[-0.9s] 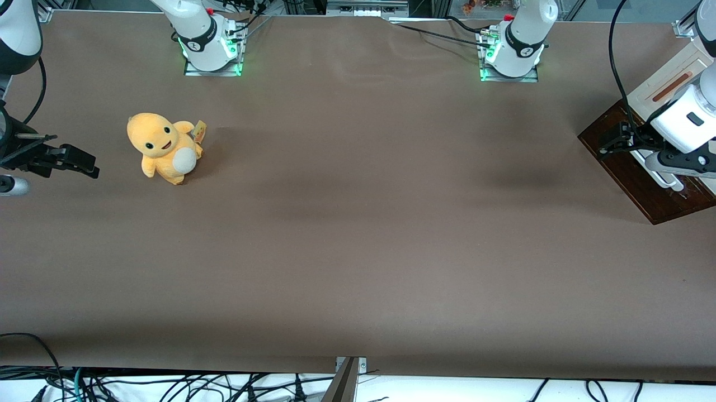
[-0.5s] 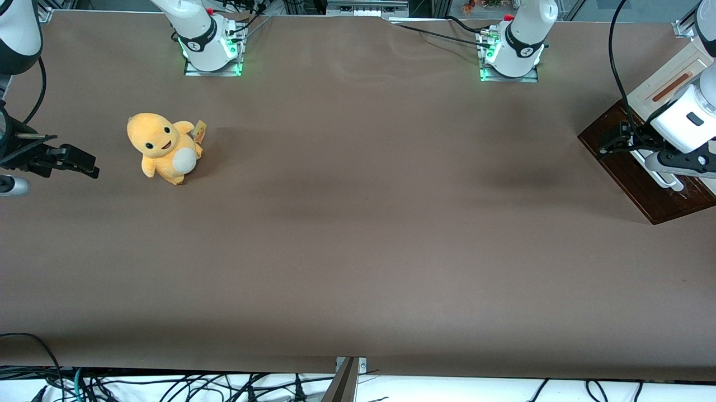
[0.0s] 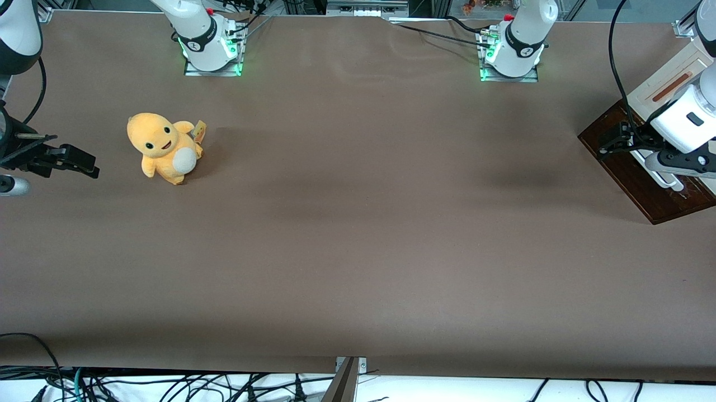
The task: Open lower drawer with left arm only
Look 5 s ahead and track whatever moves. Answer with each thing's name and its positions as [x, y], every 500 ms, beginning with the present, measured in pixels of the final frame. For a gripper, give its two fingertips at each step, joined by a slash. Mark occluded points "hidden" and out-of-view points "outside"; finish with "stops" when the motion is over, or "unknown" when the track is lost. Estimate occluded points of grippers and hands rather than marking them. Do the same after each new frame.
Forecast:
right gripper: [601, 153]/[604, 142] [602, 153]/[605, 142] [606, 155]/[609, 144] [619, 168]/[622, 158] [632, 180]/[634, 171] [640, 181]/[642, 172] [646, 175]/[647, 167] [651, 170]/[651, 162] [650, 170]/[650, 164] [642, 175]/[642, 169] [634, 179]/[634, 174]

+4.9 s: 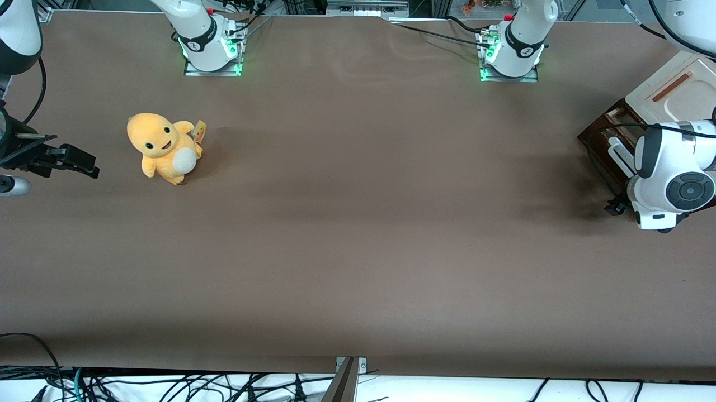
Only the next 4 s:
right gripper: [635, 179]/[635, 173] [630, 182]/[630, 176] [626, 185]/[626, 179] [625, 187]/[625, 180] [625, 193]/[625, 184] [622, 193]/[622, 183] [612, 178]/[613, 166] [602, 162]/[604, 149] [597, 154]/[600, 141]

